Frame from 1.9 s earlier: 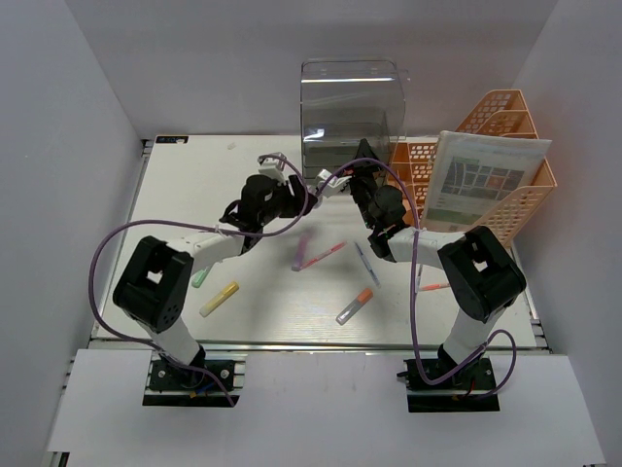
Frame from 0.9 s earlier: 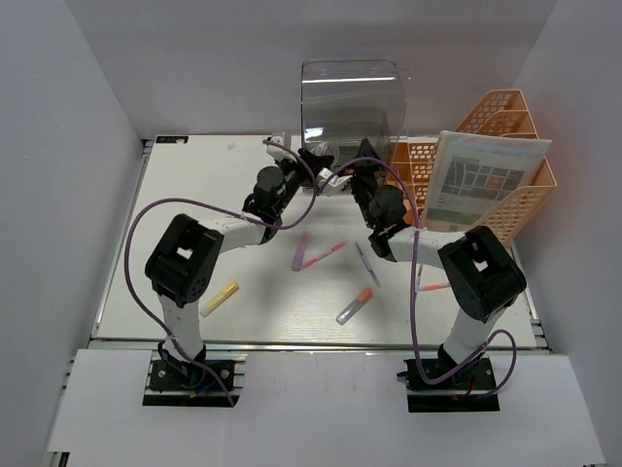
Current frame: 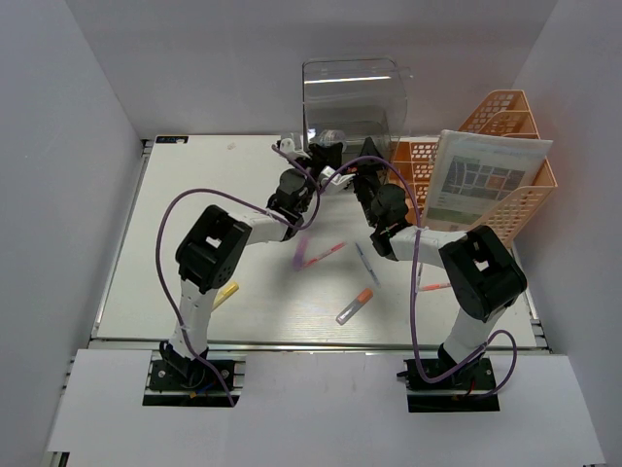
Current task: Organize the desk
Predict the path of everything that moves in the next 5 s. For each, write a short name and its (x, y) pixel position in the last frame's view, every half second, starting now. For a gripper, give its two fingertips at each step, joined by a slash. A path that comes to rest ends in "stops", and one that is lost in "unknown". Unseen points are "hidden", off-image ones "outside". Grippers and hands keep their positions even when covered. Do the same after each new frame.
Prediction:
robot's left gripper: (325, 146)/(341, 143) (324, 144)/(340, 139) (321, 145)/(337, 138) (319, 147)/(339, 138) (317, 153)/(337, 144) (295, 200)/(317, 194) (248, 212)/(272, 204) (227, 233)/(252, 224) (229, 246)/(256, 238) (266, 256)/(266, 256) (303, 242)/(312, 238)
robot's right gripper: (366, 138)/(366, 138) (369, 137)/(369, 137) (370, 137)/(370, 137) (370, 137)/(370, 137) (370, 137)/(370, 137) (368, 145)/(368, 145) (361, 150)/(361, 150) (350, 162)/(358, 147) (371, 170)/(385, 156) (377, 214)/(377, 214) (387, 239)/(389, 237)

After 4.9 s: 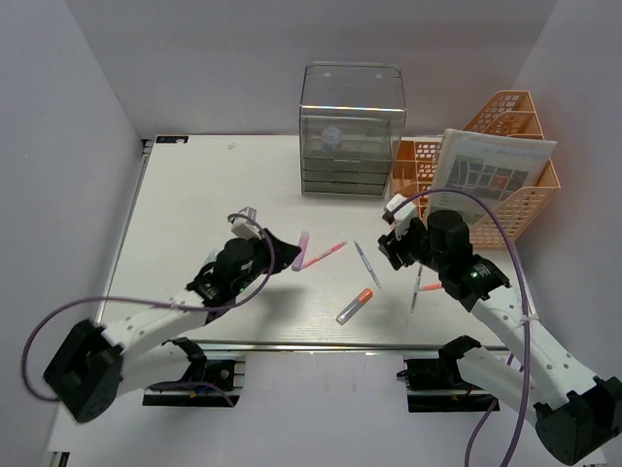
clear plastic drawer: (346, 158) (346, 158) (346, 158) (346, 158) (346, 158) (346, 159) (345, 168) (343, 177) stops
robot's left gripper: (294, 250)/(299, 248) (332, 205)/(338, 199) (346, 179)/(350, 175) (340, 179)/(345, 173) (338, 178)/(342, 172) (341, 172)/(342, 171) (340, 181)/(340, 181) (338, 189)/(338, 189) (339, 191)/(340, 189) (334, 195)/(341, 183) (319, 197)/(329, 183)
robot's right gripper: (379, 246)/(393, 231) (393, 236)/(393, 236) (395, 233)/(401, 229) (397, 232)/(403, 228) (398, 231)/(404, 227) (399, 231)/(405, 227) (400, 232)/(406, 228) (402, 233)/(408, 229) stops

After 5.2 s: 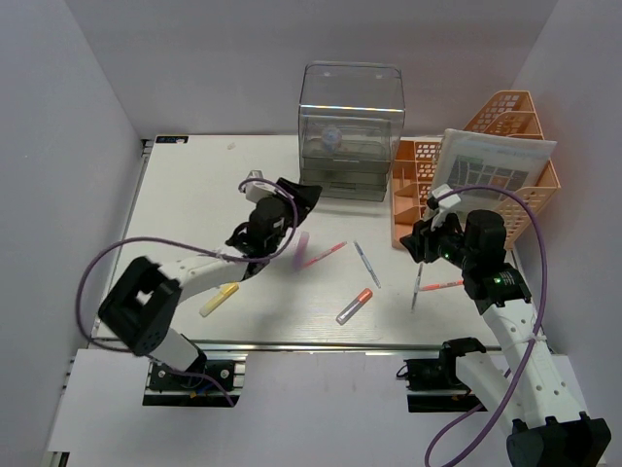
blue pen: (366, 264) (366, 264) (366, 264) (366, 264) (366, 264) (366, 264) (366, 264) (367, 264) (369, 258) (358, 207) (350, 185)
robot's left gripper: (306, 201)/(319, 187) (264, 222)/(279, 221) (214, 245)/(242, 245) (211, 244)/(241, 244) (206, 244)/(236, 243) (201, 248)/(231, 246) (200, 250)/(230, 248) (200, 250)/(230, 248) (200, 250)/(230, 248) (203, 250)/(234, 249) (207, 250)/(237, 250)
robot's right gripper: (401, 238)/(412, 231) (391, 256)/(406, 241) (388, 268)/(402, 253) (386, 268)/(400, 254) (376, 266)/(391, 252) (369, 260)/(381, 249) (362, 262)/(371, 253) (363, 264)/(369, 258) (367, 260)/(368, 260) (354, 204)/(354, 204) (351, 178)/(351, 177)

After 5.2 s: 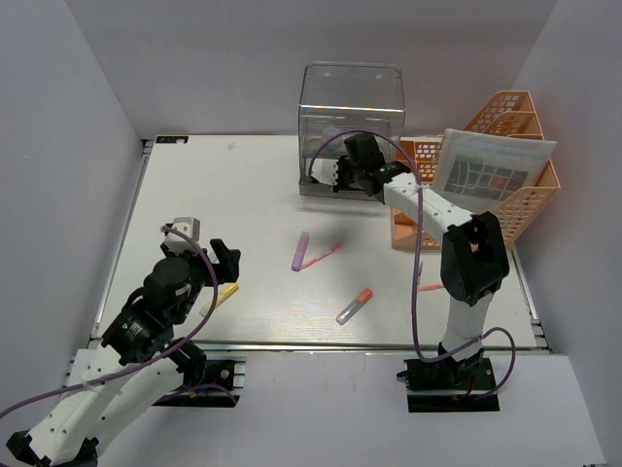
red pen: (324, 255) (324, 255) (324, 255) (324, 255) (324, 255) (325, 259) (338, 234) (348, 206) hidden hidden (339, 173)
robot's left gripper: (208, 250)/(238, 250) (210, 250)/(240, 251) (278, 259)/(279, 259) (315, 242)/(328, 252) (328, 250)/(338, 261) (326, 255)/(328, 257) (345, 230)/(346, 232) (361, 183)/(362, 185) (348, 171)/(348, 173) (338, 165)/(343, 181) (334, 139)/(345, 153)
robot's right gripper: (348, 175)/(348, 174) (347, 179)/(348, 169) (353, 185)/(353, 185) (392, 228)/(396, 225) (402, 234)/(404, 232) (406, 235)/(409, 233) (409, 238)/(413, 236) (410, 239)/(414, 237) (409, 240)/(413, 238) (410, 241)/(413, 238) (406, 247)/(421, 235)

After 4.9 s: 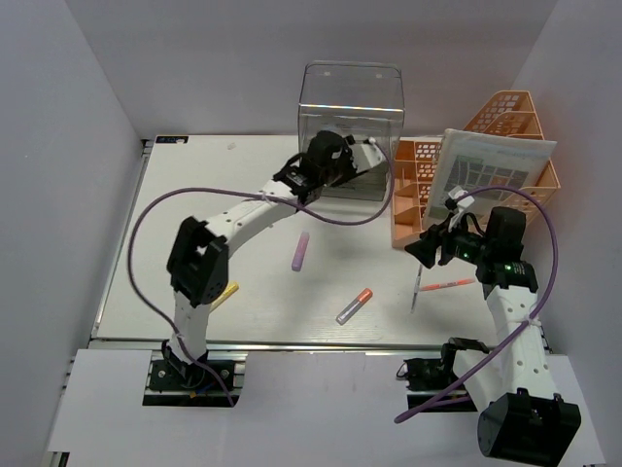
dark grey pen: (417, 286) (417, 286) (417, 286) (417, 286) (417, 286) (417, 286) (407, 287) (395, 276) (373, 226) (350, 183) (341, 182)
robot's left gripper: (339, 150)/(347, 165) (257, 206)/(287, 224) (241, 240)/(271, 255) stops
robot's right gripper: (405, 246)/(419, 235) (418, 261)/(430, 253) (422, 276)/(434, 270) (411, 283)/(425, 277) (409, 281)/(422, 275) (409, 283)/(421, 278) (400, 282)/(406, 278) (387, 277)/(388, 276) (363, 206)/(364, 205) (341, 171)/(342, 170) (339, 174)/(340, 164)

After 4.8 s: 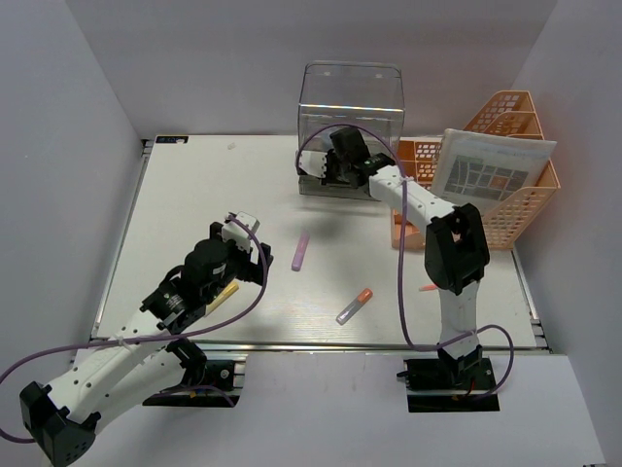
orange pen: (447, 285) (447, 285) (447, 285) hidden (447, 285) (447, 285) (437, 279) (377, 216) (354, 184) hidden hidden
robot's right gripper: (338, 171)/(339, 167) (341, 172)/(342, 170) (409, 268)/(412, 256) (437, 298)/(439, 280) (443, 292)/(444, 274) (441, 290)/(443, 273) (432, 279)/(432, 277) (375, 217)/(375, 215) (342, 176)/(342, 174) (336, 177)/(338, 163) (333, 193)/(333, 193)

